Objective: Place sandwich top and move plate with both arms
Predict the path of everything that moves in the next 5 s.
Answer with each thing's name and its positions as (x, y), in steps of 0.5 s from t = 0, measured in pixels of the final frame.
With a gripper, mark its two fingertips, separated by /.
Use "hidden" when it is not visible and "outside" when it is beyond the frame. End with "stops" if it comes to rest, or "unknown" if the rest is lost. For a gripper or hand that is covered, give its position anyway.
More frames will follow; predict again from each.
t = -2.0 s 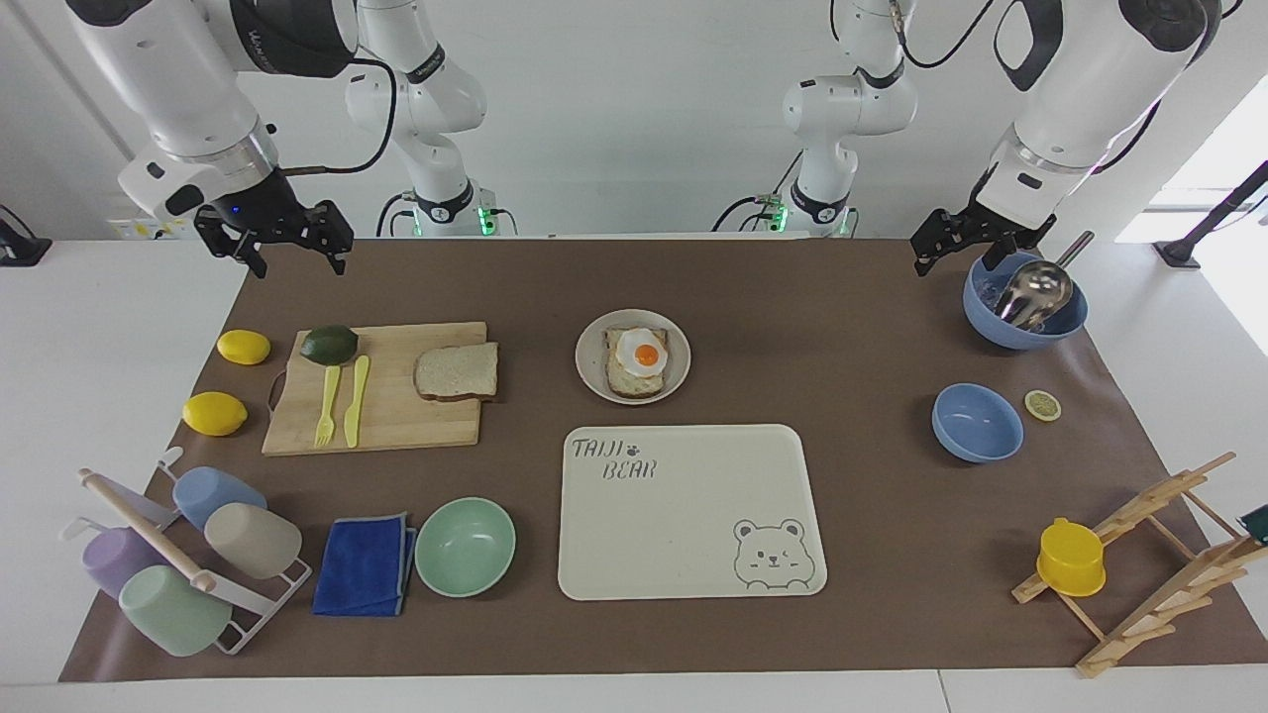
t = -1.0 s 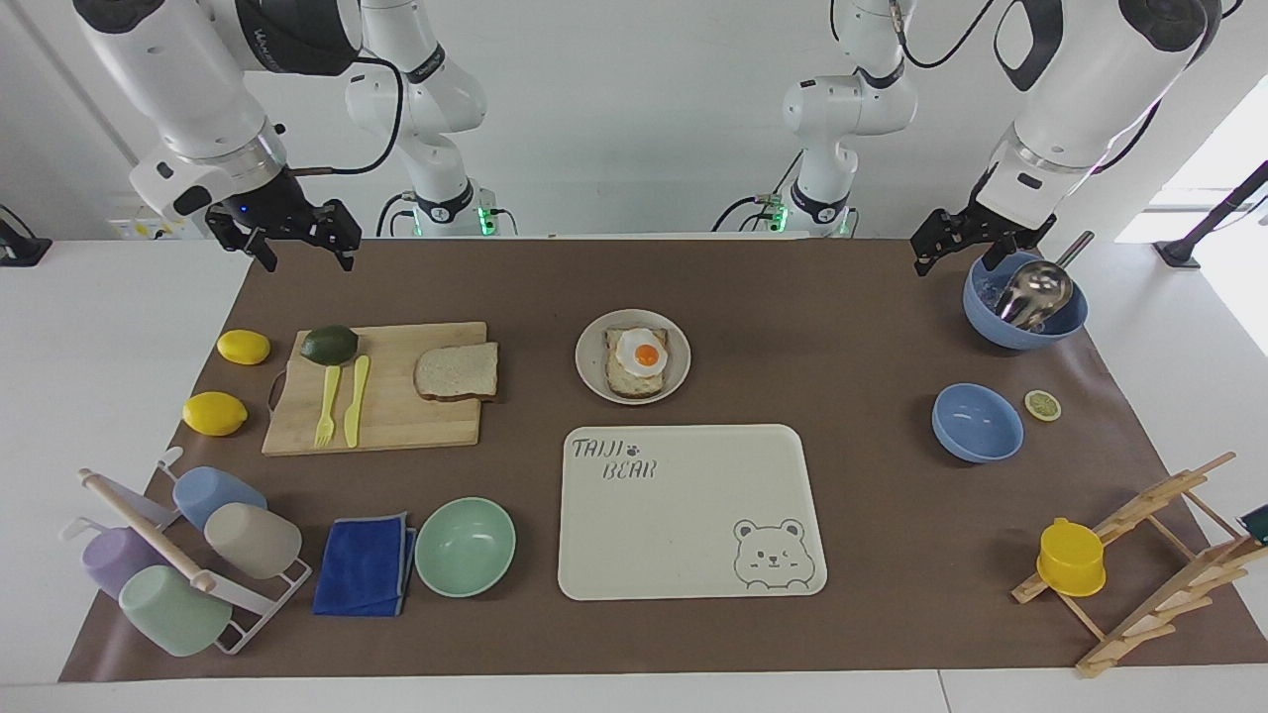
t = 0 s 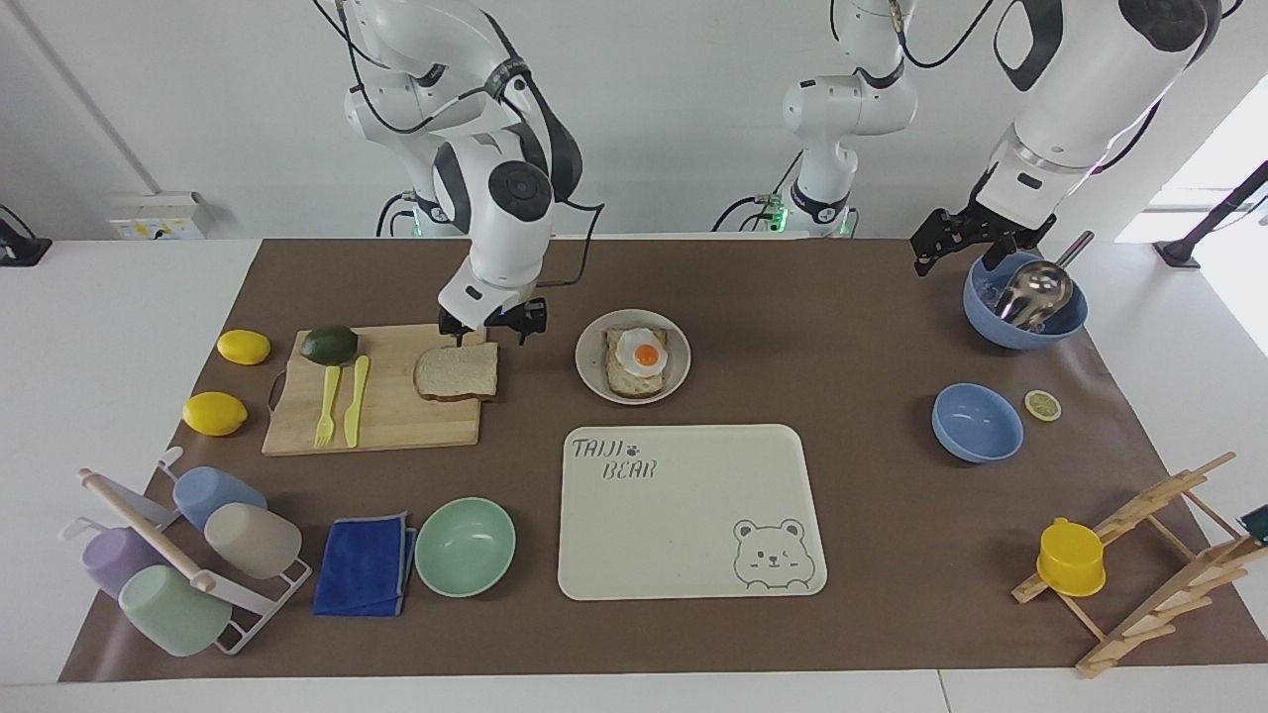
plain bread slice: (456, 370) (456, 370) (456, 370) (456, 370) (471, 368) (559, 359) (632, 335) (630, 348) stops
robot's left gripper: (925, 270)/(987, 263) (925, 270)/(987, 263) (925, 270)/(987, 263) (925, 270)/(987, 263) (925, 270)/(987, 263) (925, 270)/(987, 263) (925, 270)/(988, 263) (925, 270)/(987, 263) (925, 270)/(987, 263) (924, 272)/(987, 266) (895, 289)/(955, 285)
robot's right gripper: (460, 341)/(517, 340) (461, 361)/(511, 361) (456, 363)/(505, 363) (458, 362)/(498, 364) (476, 360)/(489, 361) (561, 337)/(567, 337) (641, 312)/(645, 311) (640, 325)/(644, 324) (640, 331)/(644, 331) (642, 329)/(674, 324) (532, 332)/(592, 336)

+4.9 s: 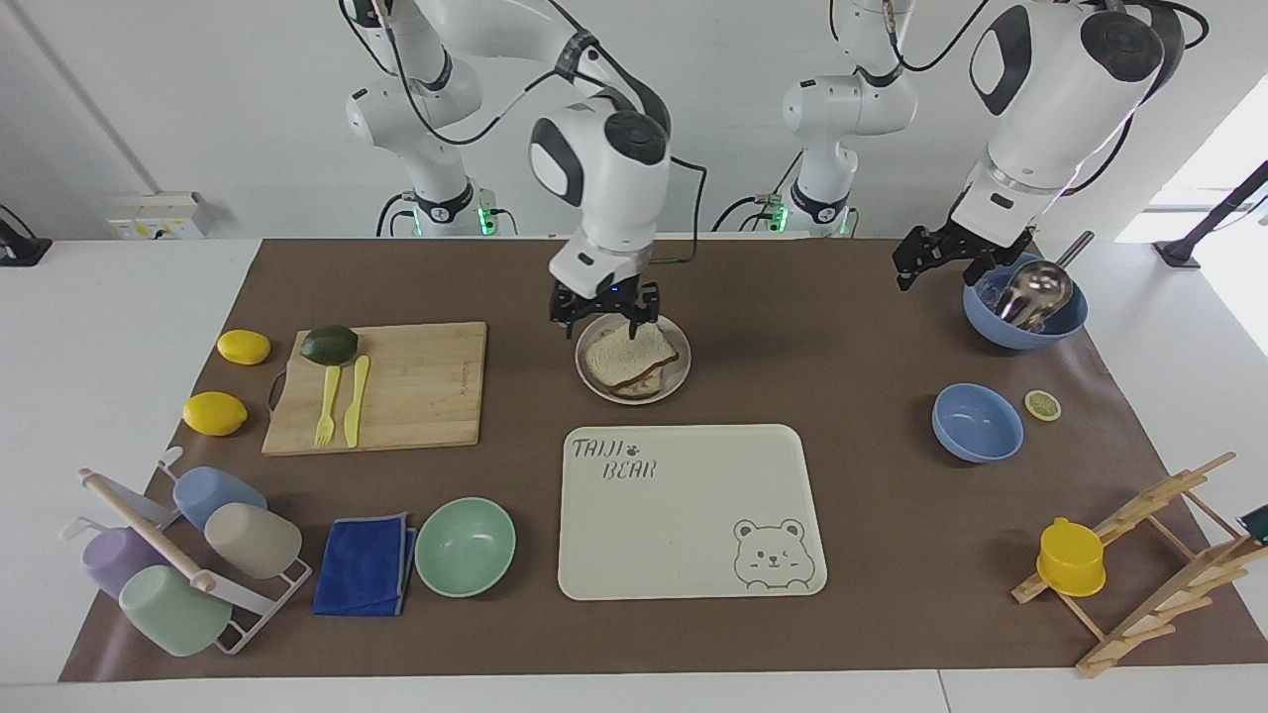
plain bread slice: (630, 355) (630, 355) (630, 355) (630, 355) (630, 355) (630, 355) (624, 344) (638, 354) (661, 425) (669, 488) (671, 497)
round beige plate: (632, 356) (632, 356) (632, 356) (632, 356) (632, 356) (634, 356) (632, 350) (650, 357) (674, 427) (681, 490) (683, 501)
bread slice with fried egg: (636, 360) (636, 360) (636, 360) (636, 360) (636, 360) (636, 360) (631, 354) (648, 366) (671, 438) (679, 502) (681, 511)
robot's left gripper: (905, 285)/(966, 280) (805, 314)/(861, 311) (717, 326)/(767, 325) (678, 331)/(724, 333) (671, 338)/(704, 339) (675, 340)/(692, 341) (681, 342)/(683, 342) (701, 344)/(704, 344) (737, 403)/(739, 402) (741, 477)/(743, 477) (743, 482)/(745, 482)
robot's right gripper: (568, 336)/(626, 337) (401, 287)/(468, 294) (332, 270)/(403, 271) (313, 266)/(384, 267) (295, 266)/(366, 267) (283, 261)/(354, 263) (264, 257)/(336, 258) stops

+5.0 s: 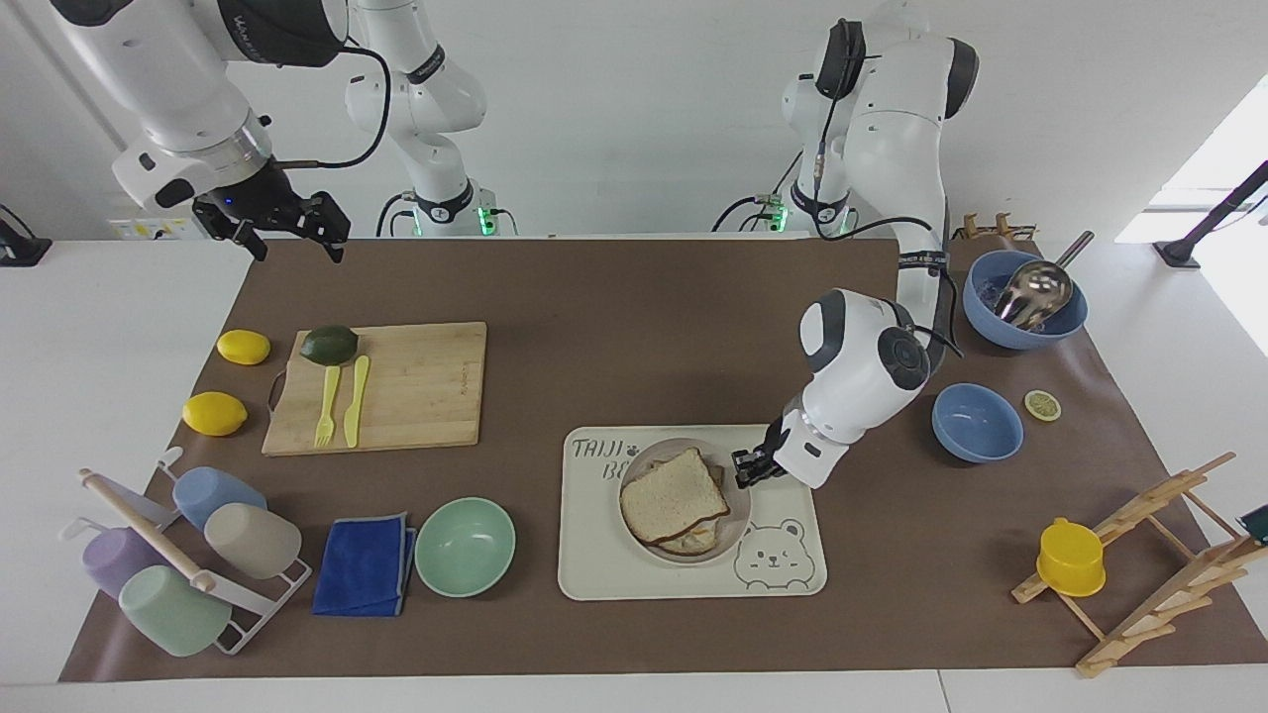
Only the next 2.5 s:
robot's left gripper: (743, 482)/(746, 482) (809, 478)/(852, 472) (935, 360)/(992, 351) (921, 273)/(980, 265) (911, 260)/(971, 255) (913, 264)/(973, 260)

